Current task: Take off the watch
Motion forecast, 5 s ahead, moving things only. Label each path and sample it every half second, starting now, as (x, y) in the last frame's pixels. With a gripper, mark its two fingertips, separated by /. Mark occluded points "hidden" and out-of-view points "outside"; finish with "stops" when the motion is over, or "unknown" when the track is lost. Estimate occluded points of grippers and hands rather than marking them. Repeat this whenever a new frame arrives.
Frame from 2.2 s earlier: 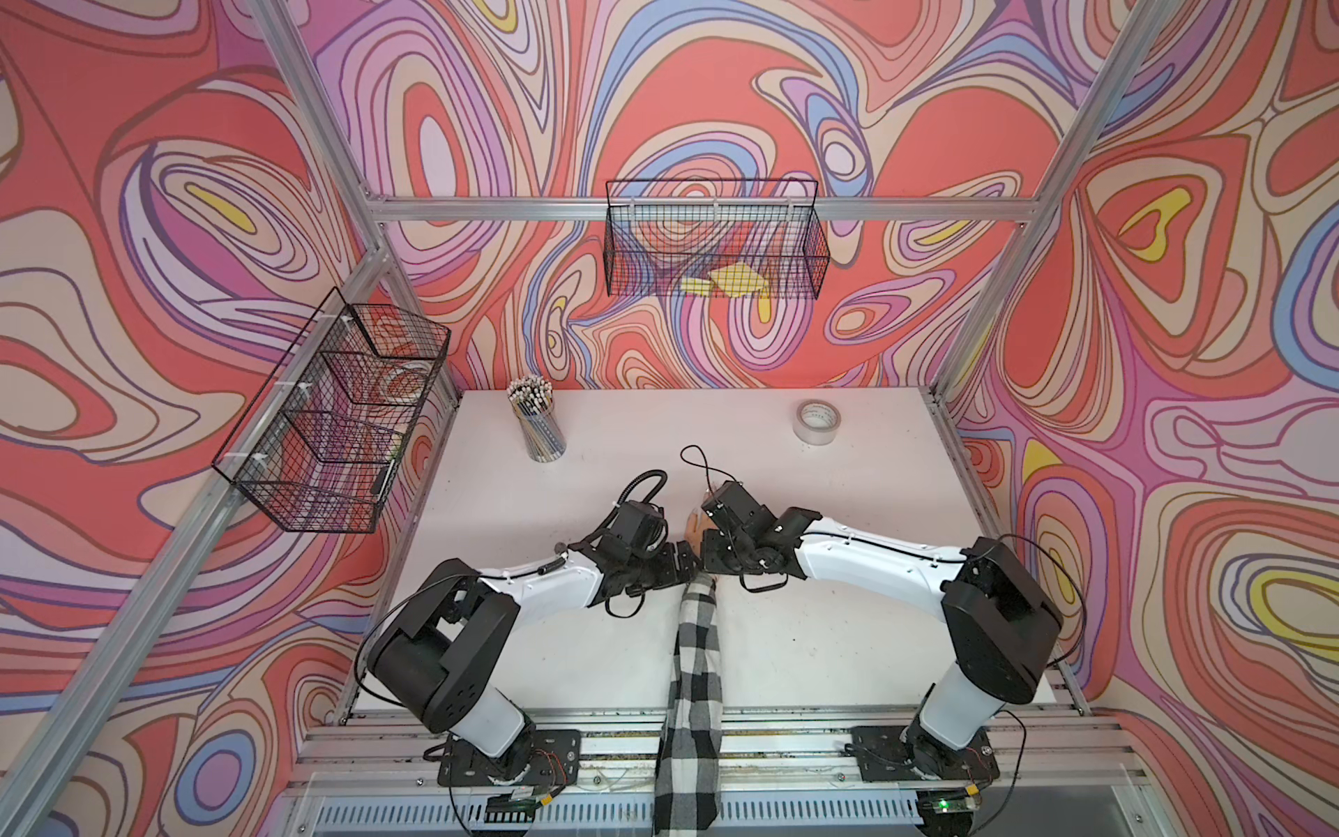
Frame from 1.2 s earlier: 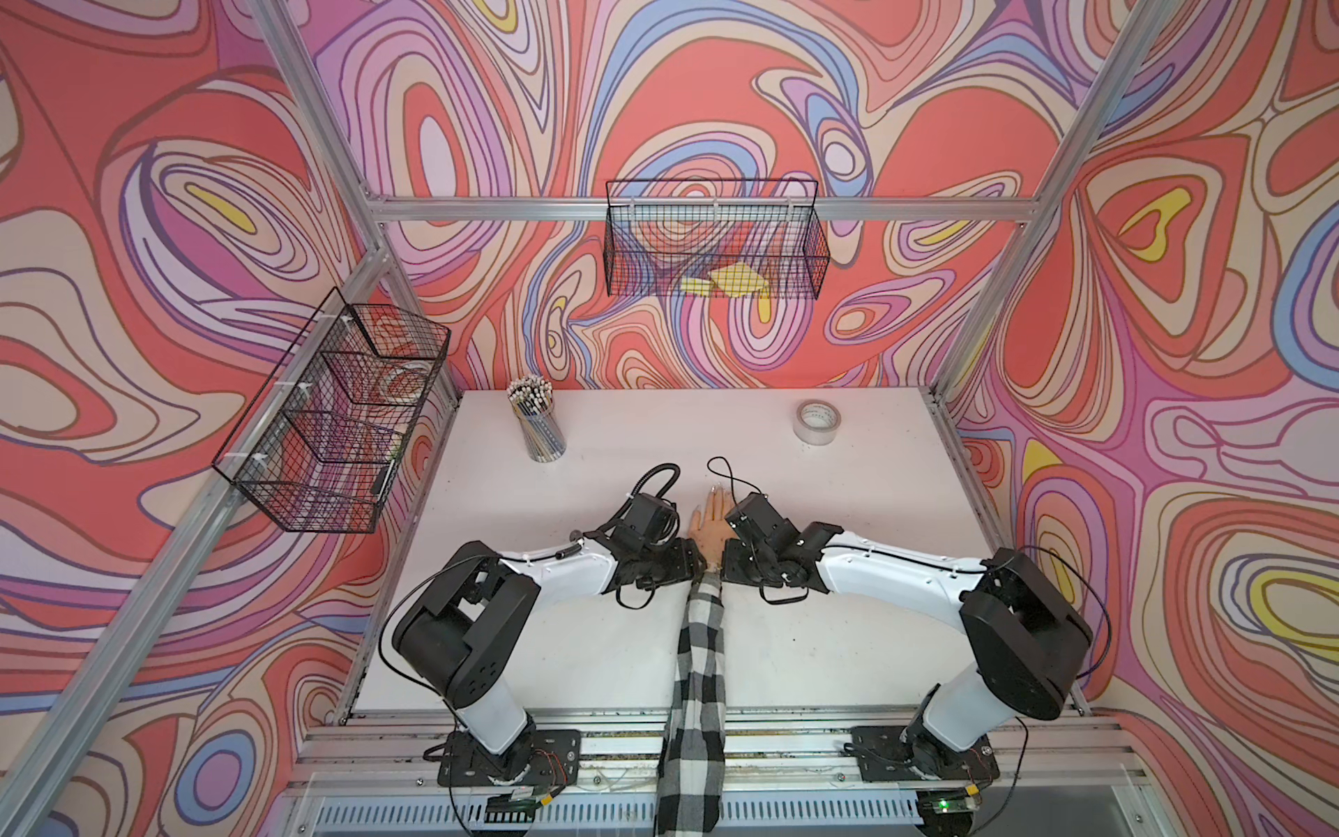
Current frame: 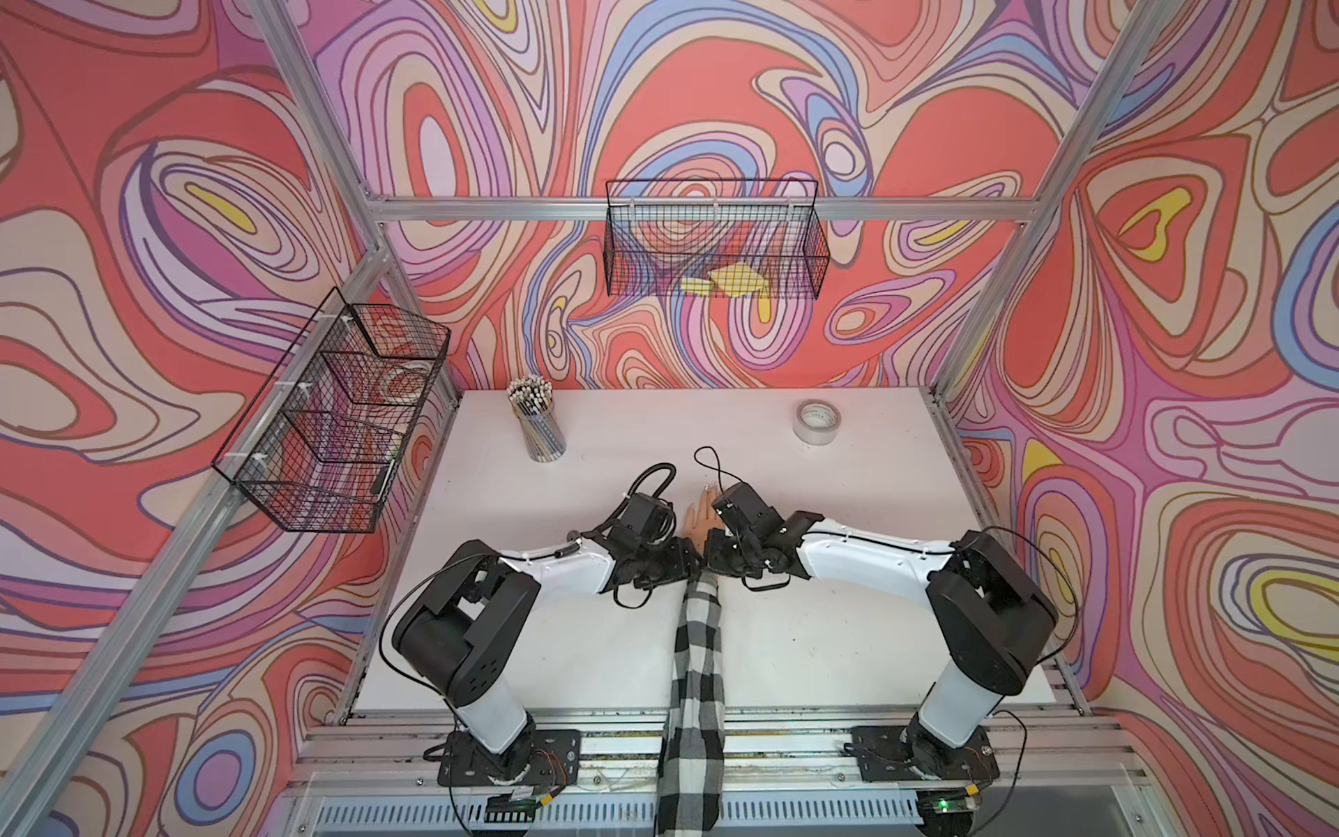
robot's right gripper: (705, 561)/(706, 562) (731, 566)/(732, 566) (725, 571)/(726, 572) (723, 570)/(724, 571) (722, 568)/(723, 569) (722, 567)/(723, 568) (720, 566)/(722, 567) (712, 560)/(717, 561) (732, 536)/(749, 544) (725, 563)/(737, 572) (705, 571)/(714, 579)

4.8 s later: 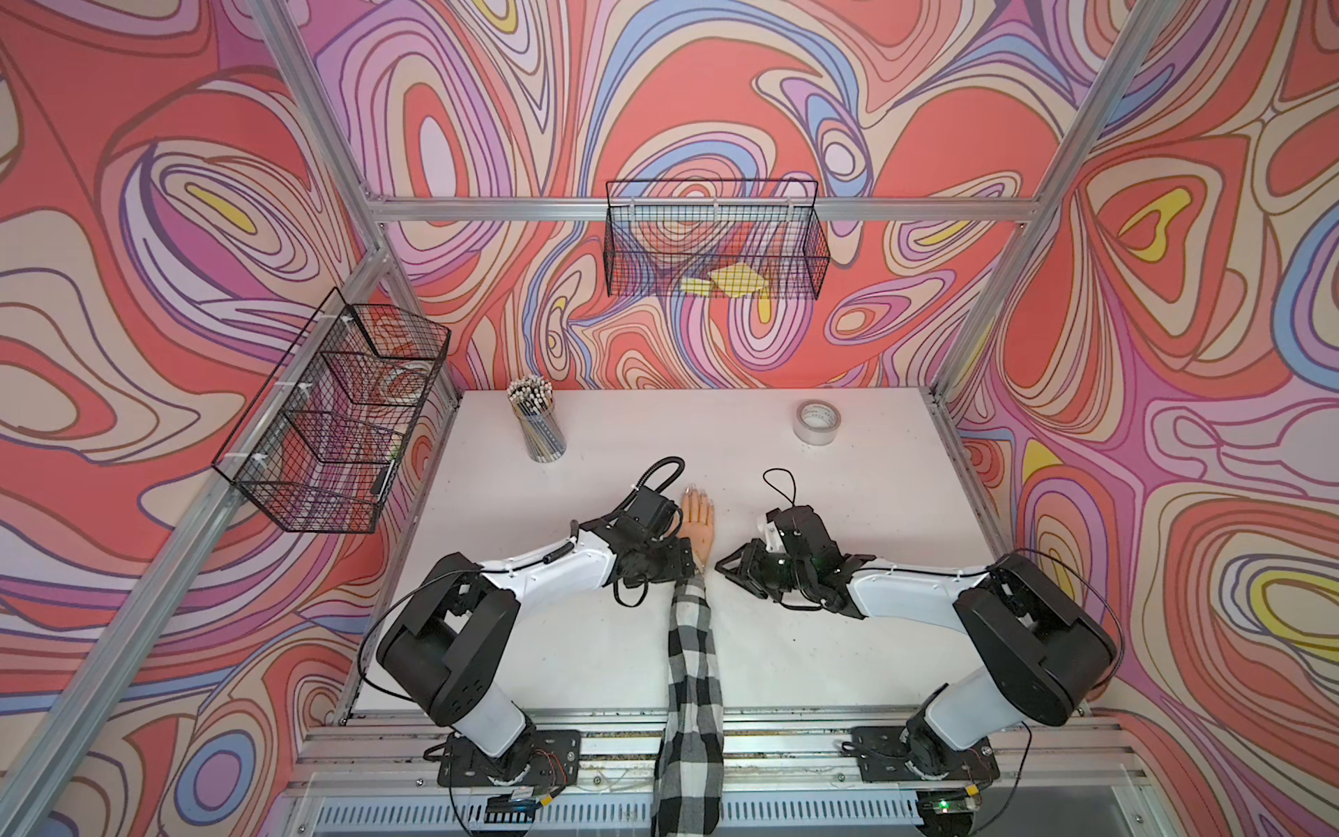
robot's left gripper: (655, 572)/(694, 565) (652, 574)/(690, 567) (650, 576)/(689, 569) (648, 576)/(687, 568) (647, 575)/(686, 567) (639, 568)/(677, 559) (628, 560)/(666, 549) (629, 562)/(667, 552) stops
robot's right gripper: (716, 567)/(725, 575) (701, 569)/(708, 577) (696, 562)/(700, 566) (697, 563)/(700, 566) (697, 562)/(700, 566) (695, 562)/(696, 563) (692, 557)/(693, 558) (690, 554)/(691, 555) (688, 552)/(689, 552) (688, 543)/(694, 548) (692, 559)/(713, 559)

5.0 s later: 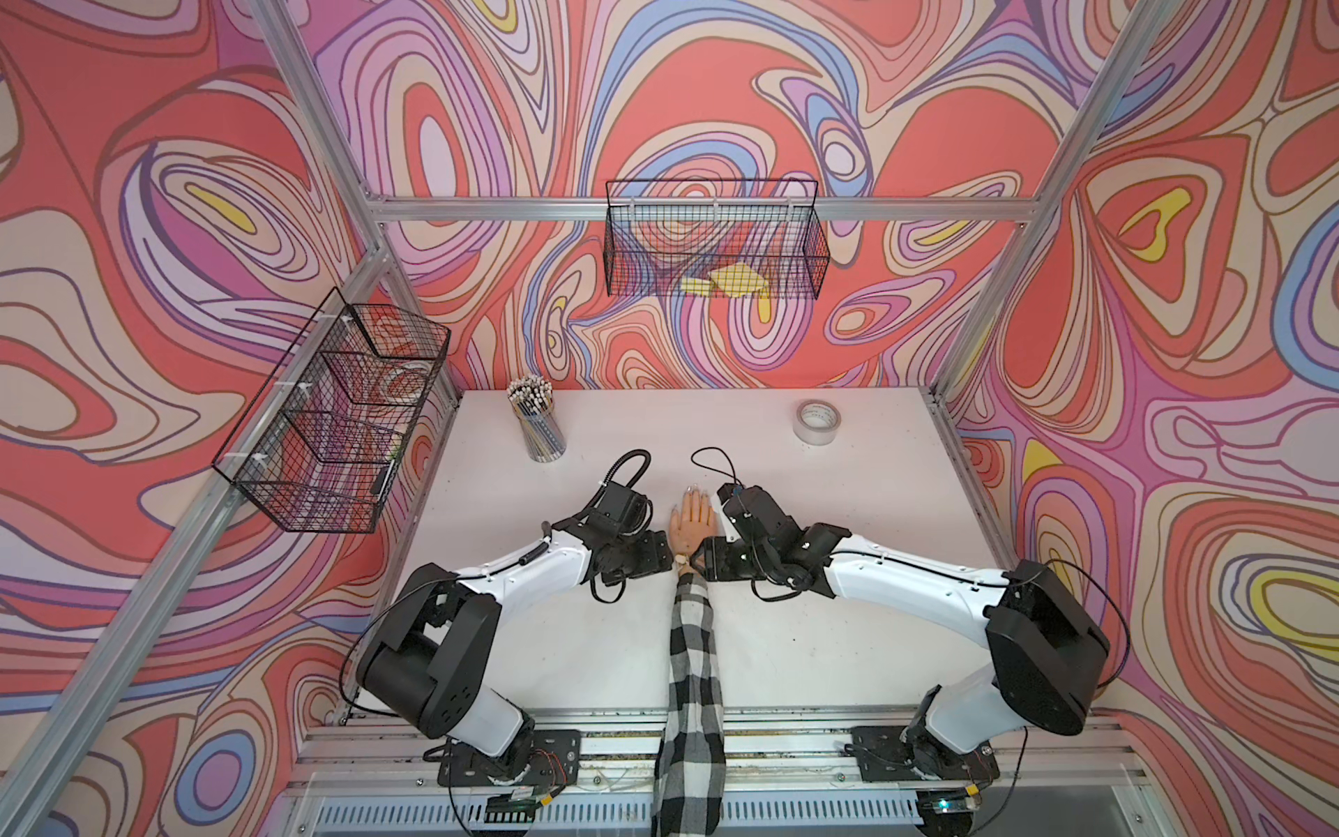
robot's left gripper: (634, 569)/(672, 558) (634, 569)/(672, 558) (634, 569)/(672, 558) (633, 572)/(671, 561) (636, 554)/(673, 542) (648, 550)/(684, 537) (656, 551)/(691, 538) (641, 571)/(678, 559) (648, 552)/(684, 540) (656, 551)/(692, 539) (641, 572)/(678, 560)

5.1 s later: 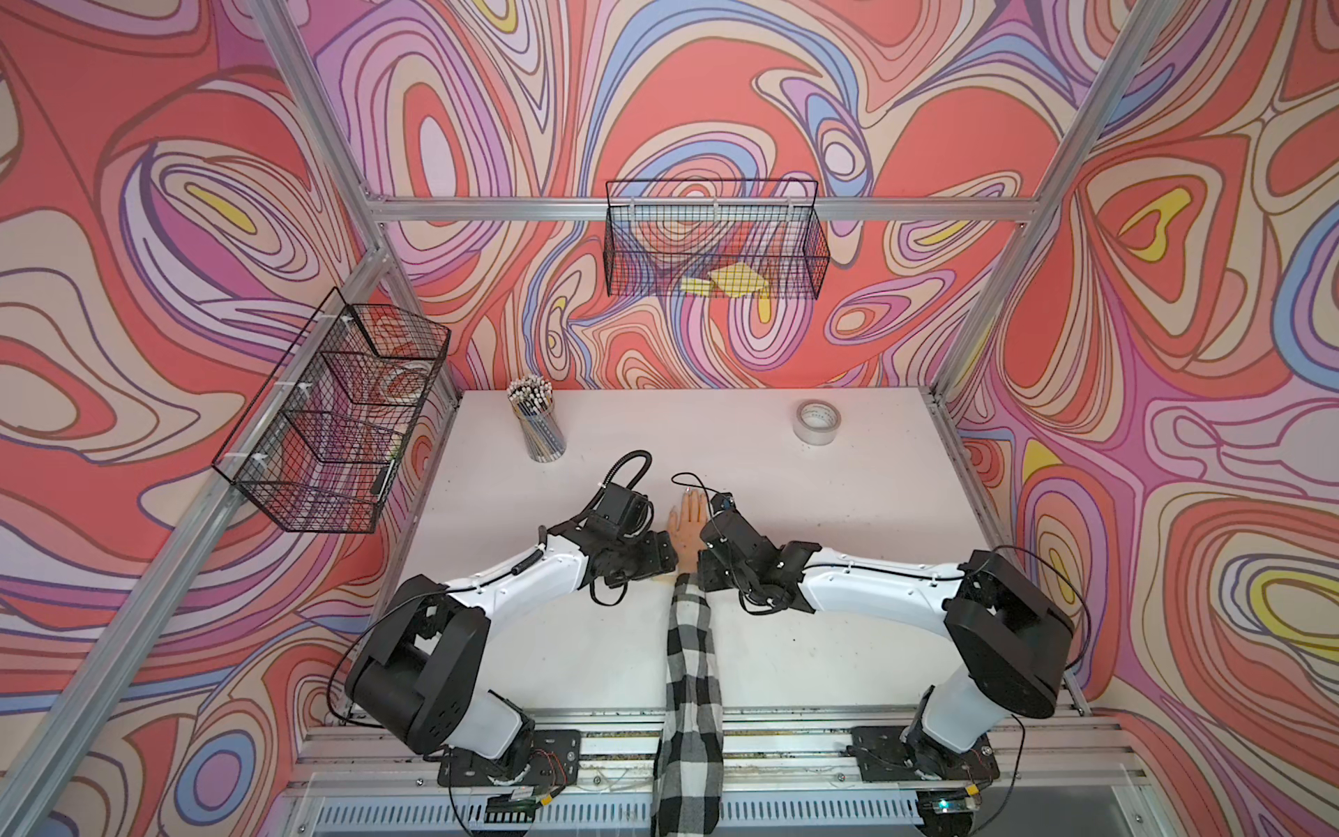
beige wristwatch: (688, 569) (712, 561) (745, 543) (793, 544) (852, 566) (871, 583) (830, 578) (815, 566) (801, 558) stops
robot's left gripper: (640, 570)/(677, 559) (636, 570)/(677, 558) (631, 568)/(677, 555) (627, 567)/(674, 553) (625, 566)/(672, 552) (624, 564)/(671, 551) (624, 564)/(671, 550) (624, 563)/(671, 549) (624, 562)/(671, 548) (614, 550)/(663, 539) (547, 512)/(603, 508)
robot's right gripper: (704, 560)/(706, 560) (720, 527)/(721, 527) (757, 516)/(758, 516) (798, 505)/(799, 505) (873, 529)/(875, 530) (880, 539)/(882, 540) (821, 526)/(823, 527) (799, 518)/(800, 518) (754, 508)/(792, 521) (761, 467)/(811, 484) (821, 485)/(875, 495)

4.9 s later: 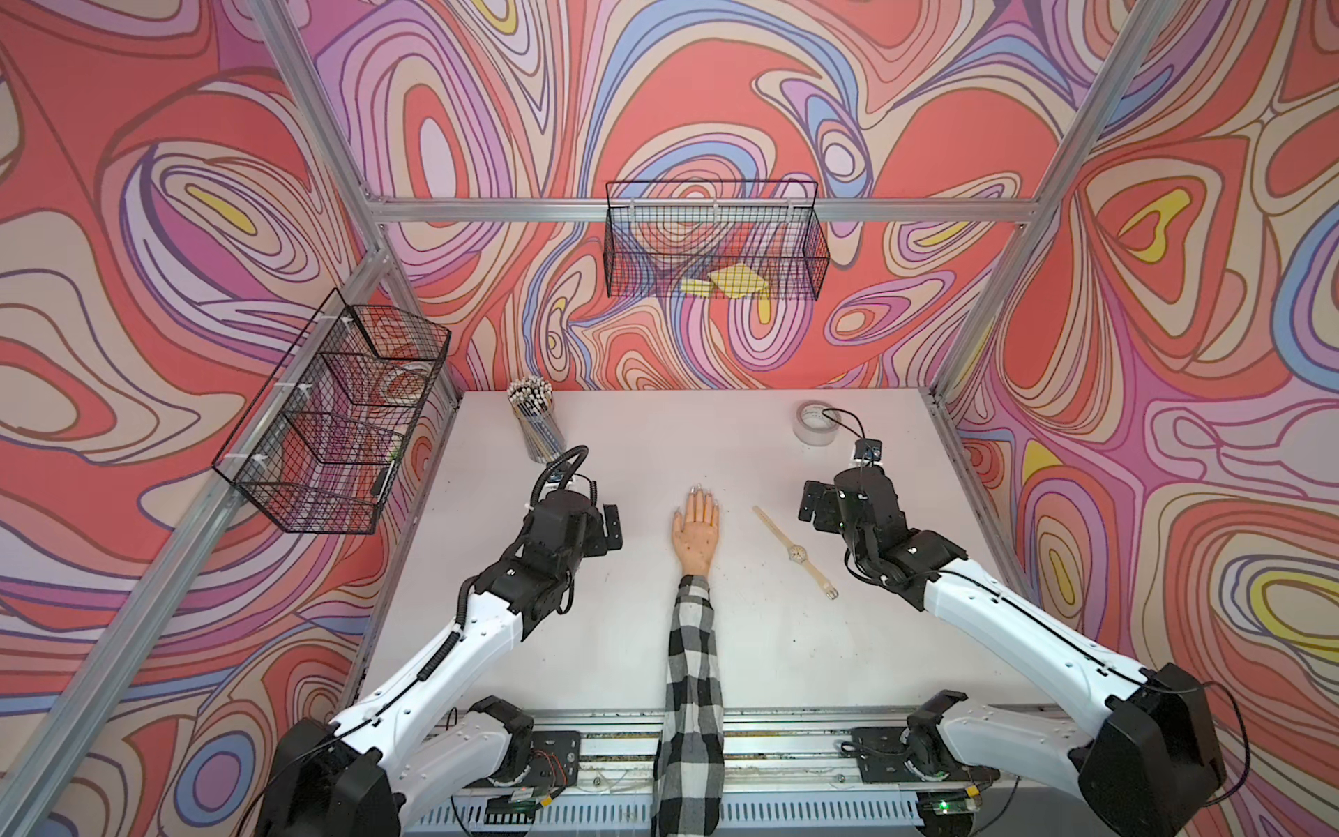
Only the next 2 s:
robot's left gripper: (557, 512)/(612, 507) (486, 520)/(542, 510) (508, 515)/(559, 511) stops
robot's right gripper: (809, 484)/(863, 493) (865, 496)/(919, 509) (856, 495)/(906, 504) (850, 477)/(899, 483) (850, 479)/(899, 485)

